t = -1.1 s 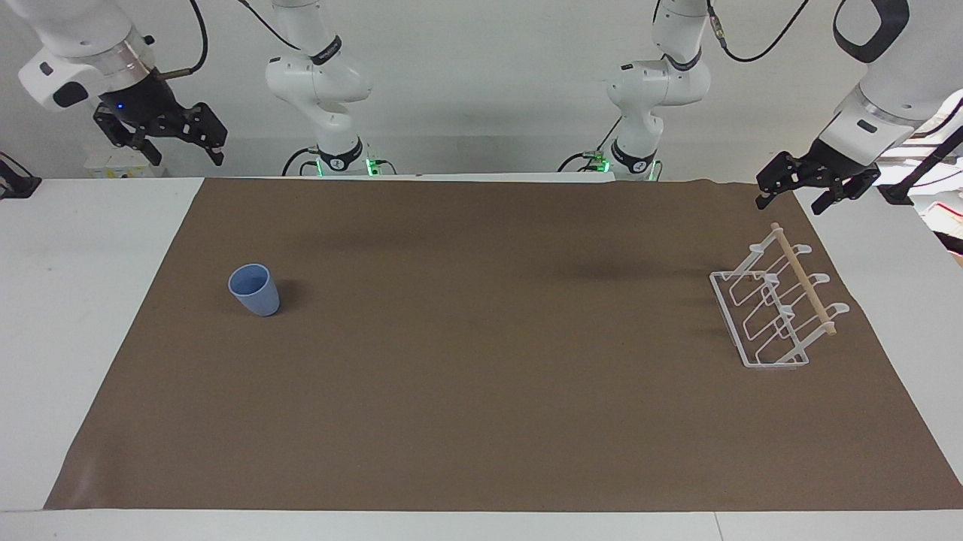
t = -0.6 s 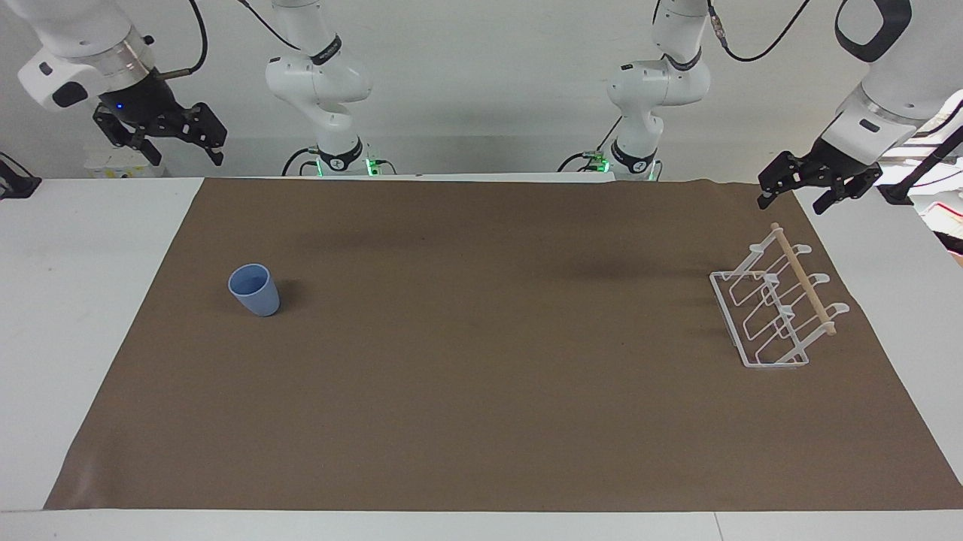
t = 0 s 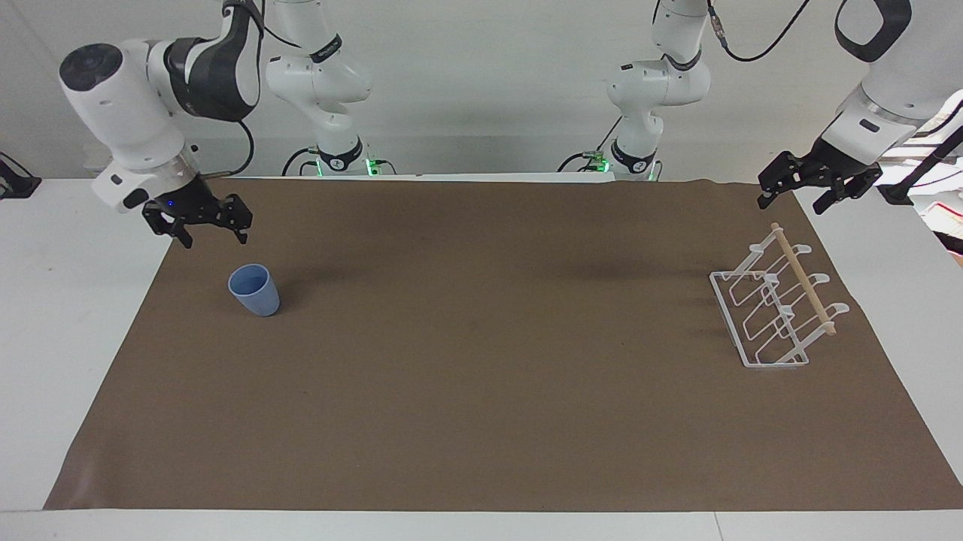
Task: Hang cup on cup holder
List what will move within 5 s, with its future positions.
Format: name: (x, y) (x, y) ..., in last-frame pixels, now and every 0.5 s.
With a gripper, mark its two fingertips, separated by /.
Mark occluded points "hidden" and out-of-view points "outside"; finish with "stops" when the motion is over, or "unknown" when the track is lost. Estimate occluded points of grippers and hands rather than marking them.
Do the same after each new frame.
blue cup: (254, 290) (254, 290) (254, 290) (265, 285) (315, 259) (438, 230) (522, 214) (537, 203) (547, 197) (543, 200) (560, 209)
robot's left gripper: (764, 204)/(816, 208) (764, 204)/(816, 208) (764, 204)/(816, 208) (762, 201)/(813, 206) (756, 198)/(803, 193) (662, 196)/(688, 172) (598, 188)/(601, 151) (592, 211)/(582, 171) (568, 226)/(560, 186) (562, 225)/(557, 194) (579, 234)/(573, 204)
robot's right gripper: (192, 243)/(243, 239) (198, 282)/(241, 274) (219, 293)/(252, 286) (241, 292)/(243, 292) (295, 269)/(297, 267) (422, 242)/(423, 241) (505, 223)/(506, 221) (518, 213)/(519, 212) (529, 206)/(530, 205) (527, 211)/(528, 210) (523, 213)/(534, 202)

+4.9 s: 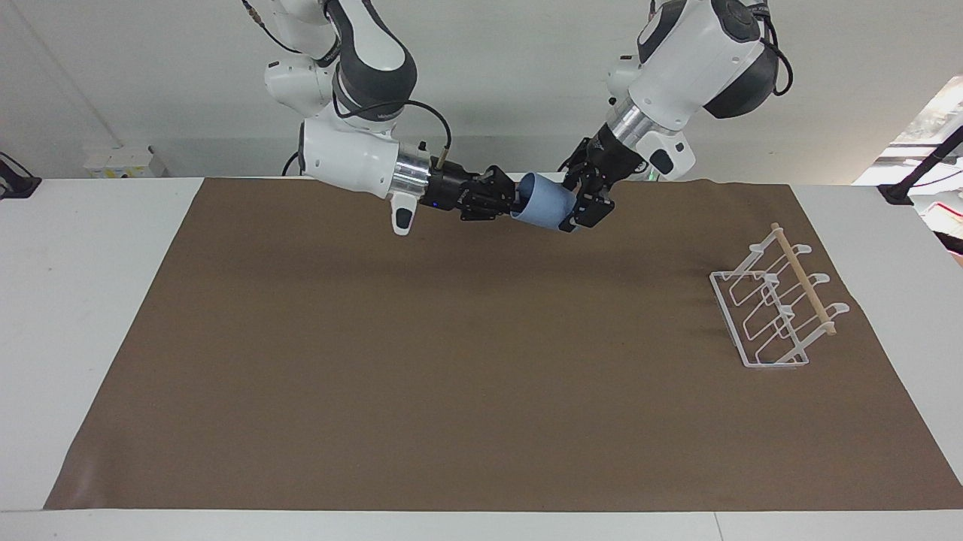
blue cup: (545, 203) (601, 227) (690, 256) (776, 278) (803, 289) (795, 297) (773, 313) (767, 321) stops
robot's left gripper: (565, 227)/(561, 198) (625, 244)/(616, 215) (718, 261)/(711, 230) (794, 291)/(784, 256) (826, 301)/(812, 266) (814, 309)/(800, 276) (808, 322)/(791, 283) (785, 322)/(768, 279) (768, 281)/(772, 235) (755, 277)/(783, 243) (760, 227)/(805, 217)
robot's right gripper: (526, 211)/(531, 207) (488, 226)/(512, 201) (344, 269)/(389, 253) (223, 201)/(278, 197) (190, 193)/(242, 193) (180, 189)/(234, 190) stops

